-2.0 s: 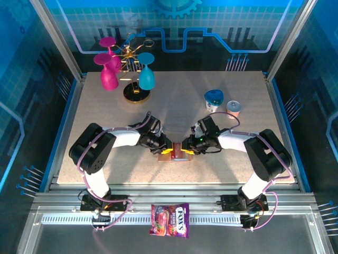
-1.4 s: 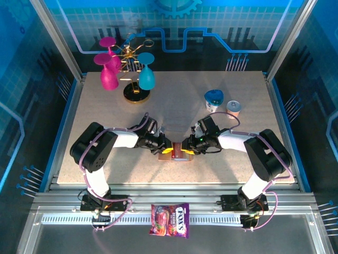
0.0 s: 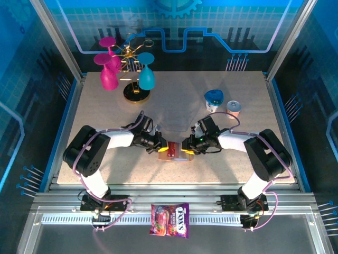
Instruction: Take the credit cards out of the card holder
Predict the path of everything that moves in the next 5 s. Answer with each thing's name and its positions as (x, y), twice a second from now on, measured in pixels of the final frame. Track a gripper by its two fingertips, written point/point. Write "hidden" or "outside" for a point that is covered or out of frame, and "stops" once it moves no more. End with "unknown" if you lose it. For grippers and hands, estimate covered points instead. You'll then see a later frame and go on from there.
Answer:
red credit card: (173, 150) (170, 150) (169, 149) (168, 149) (168, 149) (169, 149) (169, 148) (169, 141) (171, 129) (173, 121) (174, 120)
robot's left gripper: (167, 148)/(168, 148) (165, 148)/(165, 148) (164, 147)/(164, 147) (163, 147)/(163, 147) (163, 147)/(164, 146) (165, 147)/(167, 146) (166, 147)/(166, 147) (166, 140)/(167, 140) (170, 126)/(170, 126) (171, 119)/(171, 119) (174, 116)/(174, 117)
robot's right gripper: (182, 149)/(185, 151) (182, 149)/(185, 151) (182, 149)/(185, 151) (182, 149)/(185, 151) (182, 149)/(185, 151) (182, 149)/(185, 151) (182, 149)/(185, 151) (183, 150)/(187, 152) (185, 146)/(190, 148) (192, 141)/(196, 143) (198, 140)/(202, 142)

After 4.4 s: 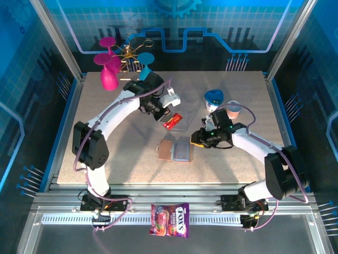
robot's left gripper: (171, 120)/(171, 120) (175, 116)/(175, 116) (174, 118)/(174, 118) (177, 121)/(177, 121) (178, 120)/(177, 125) (178, 115)/(178, 120) (179, 110)/(181, 117) (174, 123)/(180, 125) (178, 142)/(183, 141) (183, 153)/(189, 151) (184, 156)/(189, 154)
robot's right gripper: (191, 141)/(195, 143) (197, 140)/(201, 142) (201, 140)/(206, 142) (204, 141)/(208, 144) (204, 142)/(208, 145) (204, 142)/(208, 144) (204, 141)/(208, 144) (202, 141)/(206, 144) (196, 144)/(200, 147) stops

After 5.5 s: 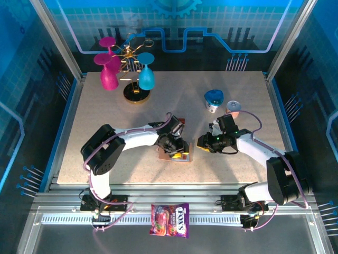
brown card holder: (176, 151) (172, 151) (170, 150) (170, 149) (169, 149) (169, 149) (170, 149) (171, 150) (174, 151) (177, 153) (178, 153)
red credit card: (182, 152) (179, 152) (176, 152) (174, 152) (174, 152) (174, 151) (174, 152) (176, 152) (179, 153) (182, 153) (183, 153)
robot's left gripper: (180, 156)/(187, 154) (174, 155)/(182, 153) (168, 152)/(176, 152) (167, 152)/(176, 152) (167, 152)/(175, 151) (161, 142)/(170, 140) (149, 141)/(157, 139) (156, 147)/(160, 146) (160, 154)/(164, 153) (157, 146)/(163, 144) (170, 151)/(176, 149)
robot's right gripper: (197, 145)/(201, 147) (197, 145)/(201, 147) (196, 145)/(199, 147) (184, 150)/(184, 151) (178, 148)/(178, 148) (178, 148)/(179, 148) (179, 148)/(180, 149) (179, 148)/(181, 149) stops

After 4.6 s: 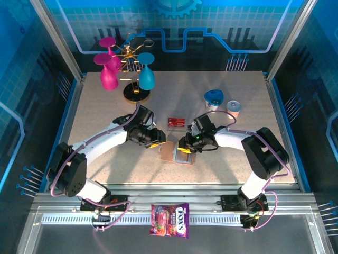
robot's left gripper: (158, 144)/(165, 142) (171, 151)/(177, 149) (185, 153)/(191, 151) (182, 156)/(189, 154) (180, 155)/(184, 154) (180, 155)/(181, 154) (179, 155)/(180, 154) (175, 151)/(177, 150) (171, 152)/(172, 152) (161, 144)/(163, 143) (156, 141)/(159, 139)
robot's right gripper: (178, 148)/(182, 150) (180, 148)/(184, 150) (194, 147)/(199, 149) (194, 147)/(199, 150) (190, 151)/(193, 153) (186, 147)/(189, 148) (182, 146)/(186, 148) (180, 147)/(186, 150) (179, 148)/(185, 150) (172, 143)/(177, 145) (162, 146)/(170, 149)

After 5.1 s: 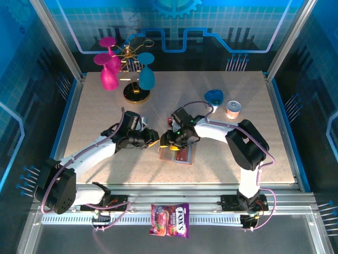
robot's left gripper: (156, 141)/(159, 139) (160, 142)/(164, 140) (176, 148)/(181, 146) (177, 152)/(182, 149) (177, 152)/(182, 149) (177, 151)/(182, 149) (177, 152)/(182, 150) (174, 153)/(179, 151) (175, 150)/(180, 148) (174, 150)/(179, 148) (174, 152)/(177, 150)
robot's right gripper: (162, 146)/(170, 149) (170, 142)/(178, 145) (187, 146)/(194, 150) (189, 148)/(196, 151) (189, 148)/(196, 151) (190, 148)/(196, 151) (190, 148)/(196, 151) (189, 148)/(196, 151) (188, 147)/(191, 149) (184, 150)/(187, 152) (184, 151)/(187, 153)

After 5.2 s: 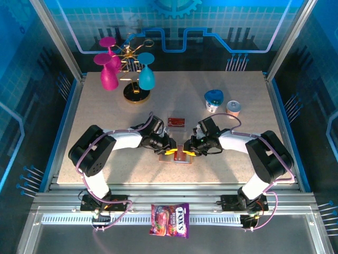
red credit card: (180, 153) (180, 153) (180, 153) (180, 153) (180, 153) (176, 152) (171, 152) (171, 152) (171, 152) (173, 147) (176, 138)
robot's left gripper: (174, 151)/(177, 149) (174, 152)/(177, 150) (174, 152)/(176, 151) (174, 152)/(176, 151) (174, 152)/(175, 152) (169, 151)/(170, 151) (166, 150)/(167, 150) (165, 149)/(165, 149) (168, 149)/(170, 149) (169, 149)/(169, 149) (172, 139)/(172, 139)

